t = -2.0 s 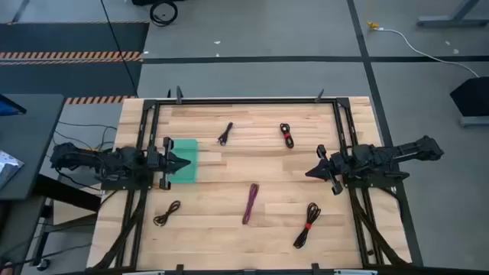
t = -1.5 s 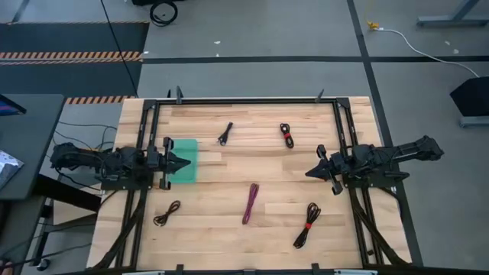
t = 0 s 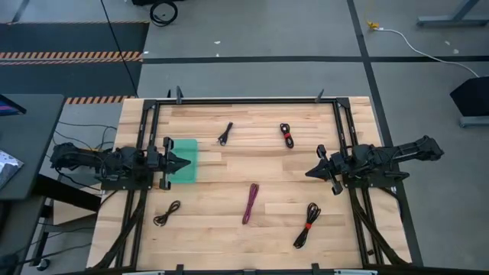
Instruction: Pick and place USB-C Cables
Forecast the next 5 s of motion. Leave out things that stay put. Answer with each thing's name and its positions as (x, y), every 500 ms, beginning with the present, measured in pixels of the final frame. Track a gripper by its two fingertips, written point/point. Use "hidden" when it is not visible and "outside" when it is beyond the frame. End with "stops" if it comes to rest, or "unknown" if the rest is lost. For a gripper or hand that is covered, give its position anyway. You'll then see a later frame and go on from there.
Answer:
robot's left gripper: (191, 162)/(191, 162) (191, 162)/(191, 162) (191, 162)/(191, 162) (191, 162)/(191, 162) (190, 162)/(190, 162) (190, 165)/(190, 165) (187, 160)/(187, 161) (183, 168)/(183, 175) (188, 208)/(189, 218) (177, 226)/(180, 235) (183, 215)/(187, 224)
robot's right gripper: (306, 175)/(306, 174) (306, 175)/(306, 174) (306, 175)/(306, 174) (305, 174)/(305, 174) (304, 168)/(304, 168) (304, 167)/(304, 167) (314, 155)/(314, 155) (314, 146)/(314, 143) (312, 148)/(311, 140) (312, 160)/(308, 152) (294, 160)/(293, 149)

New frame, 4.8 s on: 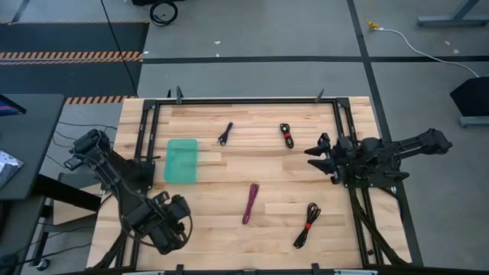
small black cable with red tie: (287, 136) (287, 136) (287, 136) (287, 136) (276, 137) (255, 155) (249, 183) (247, 189) stops
robot's left gripper: (180, 217)/(184, 226) (189, 208)/(192, 217) (202, 196)/(205, 206) (204, 201)/(206, 211) (205, 200)/(207, 210) (208, 192)/(211, 202) (218, 178)/(222, 188) (230, 176)/(237, 194) (240, 180)/(246, 201) (239, 182)/(242, 191) (238, 184)/(240, 188)
robot's right gripper: (306, 162)/(303, 152) (291, 135)/(297, 127) (288, 135)/(294, 130) (286, 142)/(291, 137) (280, 139)/(281, 138) (254, 158)/(254, 157) (253, 183)/(253, 182) (250, 187)/(249, 186) stops

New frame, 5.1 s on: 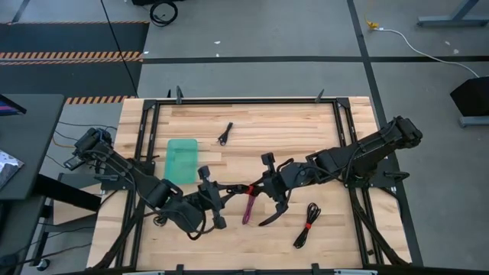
small black cable with red tie: (244, 189) (213, 176) (189, 165) (180, 163) hidden hidden hidden (176, 167) stops
robot's left gripper: (237, 184)/(238, 188) (214, 176)/(215, 179) (189, 161)/(191, 163) (179, 157)/(181, 159) (174, 156)/(179, 161) (173, 155)/(181, 164) (194, 148)/(203, 156) (219, 142)/(224, 150) (221, 127)/(227, 131) (222, 124)/(228, 129) (223, 128)/(229, 133)
robot's right gripper: (252, 192)/(251, 189) (256, 194)/(253, 182) (263, 197)/(261, 185) (265, 197)/(263, 185) (263, 197)/(261, 186) (262, 197)/(261, 185) (258, 182)/(258, 171) (282, 207)/(280, 197) (287, 218)/(284, 207) (281, 208)/(279, 196) (275, 210)/(274, 198)

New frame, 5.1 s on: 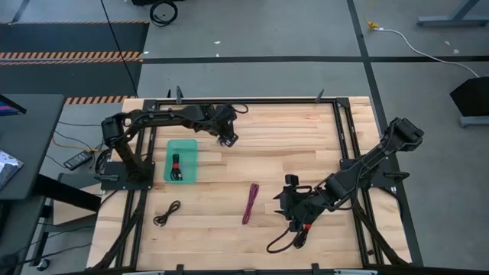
small black cable: (225, 134) (225, 134) (225, 134) (225, 134) (219, 134) (205, 134) (191, 134) (186, 147) (182, 161) (188, 167) (188, 167)
robot's left gripper: (223, 128)/(229, 133) (223, 128)/(229, 133) (223, 127)/(229, 132) (222, 129)/(228, 134) (222, 134)/(226, 137) (220, 128)/(221, 130) (195, 131)/(197, 132) (178, 149)/(180, 150) (183, 158)/(187, 159) (185, 161)/(191, 164) (233, 168)/(238, 173)
robot's right gripper: (275, 211)/(274, 199) (274, 212)/(273, 200) (276, 217)/(275, 205) (276, 217)/(275, 205) (276, 217)/(275, 205) (276, 217)/(276, 205) (276, 217)/(275, 205) (276, 217)/(273, 205) (281, 221)/(278, 209) (283, 220)/(279, 208) (287, 217)/(284, 205)

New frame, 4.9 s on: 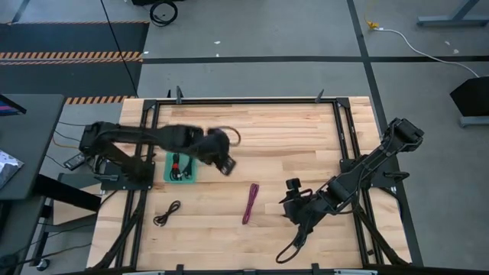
purple cable: (251, 203) (251, 203) (251, 203) (251, 203) (248, 200) (244, 194) (236, 186) (236, 163) (225, 149) (207, 159) (193, 163)
robot's left gripper: (224, 160)/(230, 165) (241, 188)/(246, 195) (243, 194)/(248, 200) (246, 202)/(251, 208) (244, 202)/(248, 206) (249, 202)/(249, 202) (222, 174)/(222, 174) (232, 157)/(233, 157) (216, 143)/(216, 143) (211, 159)/(212, 159) (185, 165)/(185, 165)
robot's right gripper: (283, 216)/(280, 204) (294, 224)/(291, 212) (294, 223)/(291, 212) (294, 223)/(291, 211) (293, 221)/(290, 210) (292, 220)/(289, 208) (292, 220)/(289, 208) (294, 217)/(292, 206) (295, 217)/(293, 206) (291, 212)/(288, 201) (292, 212)/(288, 201)

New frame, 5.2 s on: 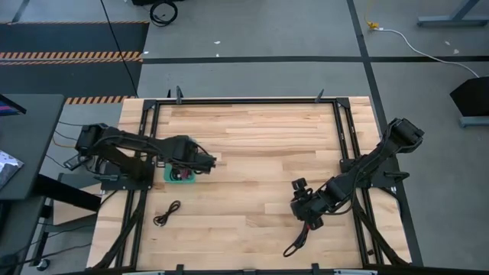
large black cable with red tie: (307, 225) (307, 225) (307, 225) (307, 225) (305, 222) (287, 212) (251, 189) (239, 174) (242, 179) (240, 166) (236, 157)
robot's left gripper: (185, 160)/(185, 160) (180, 158)/(186, 158) (212, 149)/(219, 153) (227, 172)/(232, 179) (225, 187)/(230, 195) (230, 189)/(234, 198) (229, 191)/(233, 200) (233, 179)/(238, 187) (237, 179)/(242, 187) (227, 184)/(230, 191) (217, 158)/(224, 171)
robot's right gripper: (296, 212)/(292, 202) (301, 213)/(297, 203) (314, 223)/(308, 214) (315, 222)/(310, 213) (313, 217)/(308, 210) (295, 209)/(294, 207) (257, 183)/(256, 181) (244, 172)/(243, 169) (249, 179)/(248, 177) (245, 159)/(245, 156) (241, 146)/(241, 144)

